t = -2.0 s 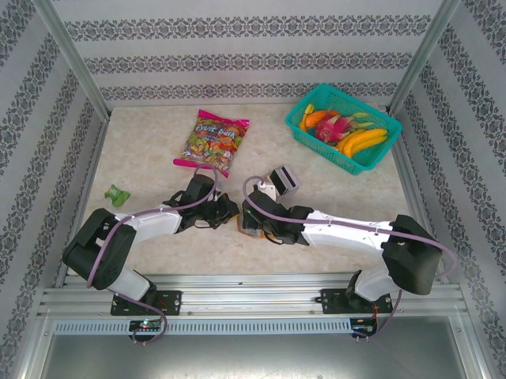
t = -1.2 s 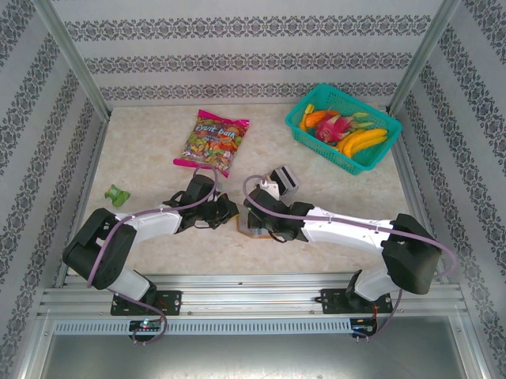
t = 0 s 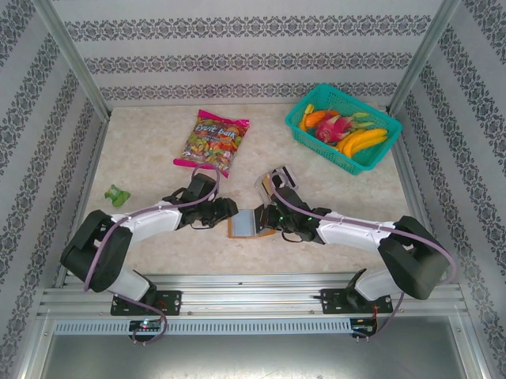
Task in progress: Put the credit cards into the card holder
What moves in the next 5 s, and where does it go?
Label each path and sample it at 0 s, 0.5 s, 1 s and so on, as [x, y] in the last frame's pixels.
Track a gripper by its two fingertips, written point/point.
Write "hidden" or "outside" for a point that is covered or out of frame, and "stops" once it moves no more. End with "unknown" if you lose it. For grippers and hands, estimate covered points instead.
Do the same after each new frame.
black credit card: [259, 219] [256, 218] [255, 218] [253, 220] [248, 222] stops
robot's left gripper: [226, 217]/[236, 212] [228, 221]/[237, 217] [228, 222]/[234, 219] [230, 221]/[234, 220] [230, 221]/[234, 220] [231, 221]/[234, 220] stops
robot's right gripper: [264, 217]/[264, 217] [260, 217]/[260, 217] [257, 215]/[257, 215] [261, 220]/[261, 220] [256, 221]/[256, 221] [253, 223]/[257, 224] [253, 226]/[253, 226] [254, 223]/[257, 224] [269, 213]/[282, 213] [274, 218]/[282, 218] [290, 220]/[295, 221]

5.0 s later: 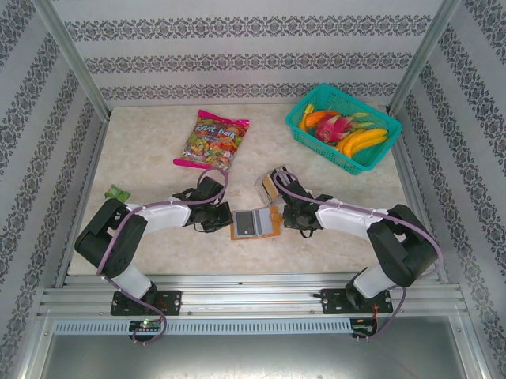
orange card holder: [255, 223] [255, 223] [255, 223] [255, 223] [253, 223] [251, 223] [254, 223] [260, 224] [267, 224] stops
robot's left gripper: [230, 223]/[231, 222] [230, 223]/[231, 222] [230, 223]/[231, 222] [234, 218]/[235, 218] [226, 214]/[238, 209] [225, 223]/[236, 219] [231, 221]/[238, 218] [242, 215]/[248, 212] [263, 218]/[268, 216] [263, 221]/[266, 220] [262, 222]/[265, 220]
robot's right gripper: [291, 220]/[295, 221] [268, 212]/[283, 212] [274, 217]/[286, 216] [285, 219]/[285, 219] [281, 220]/[281, 220] [281, 220]/[282, 221] [283, 221]/[283, 221] [283, 221]/[284, 221] [287, 219]/[287, 219] [279, 218]/[281, 218] [269, 218]/[275, 220]

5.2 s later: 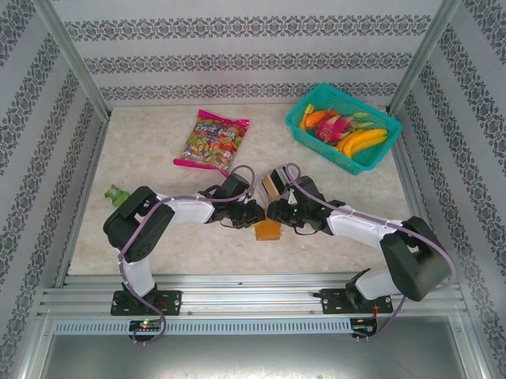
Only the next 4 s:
robot's left gripper: [262, 222]/[265, 220] [262, 222]/[265, 220] [261, 222]/[265, 220] [261, 222]/[265, 220] [261, 222]/[263, 220] [260, 222]/[262, 221] [256, 215]/[260, 214] [180, 184]/[202, 179] [139, 188]/[168, 185]
robot's right gripper: [269, 213]/[276, 216] [279, 213]/[280, 214] [275, 219]/[276, 219] [271, 220]/[272, 220] [270, 221]/[270, 221] [269, 222]/[269, 222] [281, 201]/[290, 201] [346, 180]/[373, 185] [331, 174]/[356, 175]

